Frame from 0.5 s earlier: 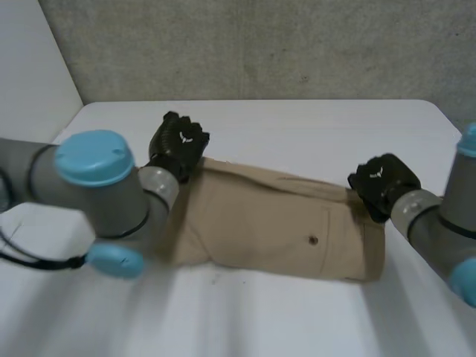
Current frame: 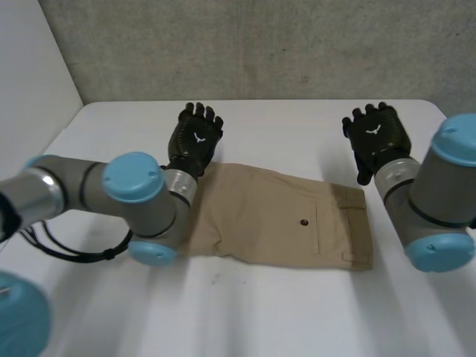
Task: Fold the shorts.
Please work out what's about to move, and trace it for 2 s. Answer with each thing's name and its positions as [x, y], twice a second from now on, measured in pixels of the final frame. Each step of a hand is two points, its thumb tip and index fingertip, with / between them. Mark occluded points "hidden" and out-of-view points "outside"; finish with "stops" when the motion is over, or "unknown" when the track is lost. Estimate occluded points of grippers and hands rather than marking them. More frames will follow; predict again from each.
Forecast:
tan shorts: [257, 216] [257, 216] [285, 221] [270, 219] [263, 229]
left black robot hand: [205, 165]/[219, 120] [193, 212]/[208, 147] [186, 229]/[202, 156] [180, 224]/[194, 149] [214, 193]/[233, 119]
right black robot hand: [362, 182]/[346, 123] [354, 234]/[345, 198] [403, 229]/[390, 202] [250, 229]/[238, 216] [287, 206]/[267, 152]

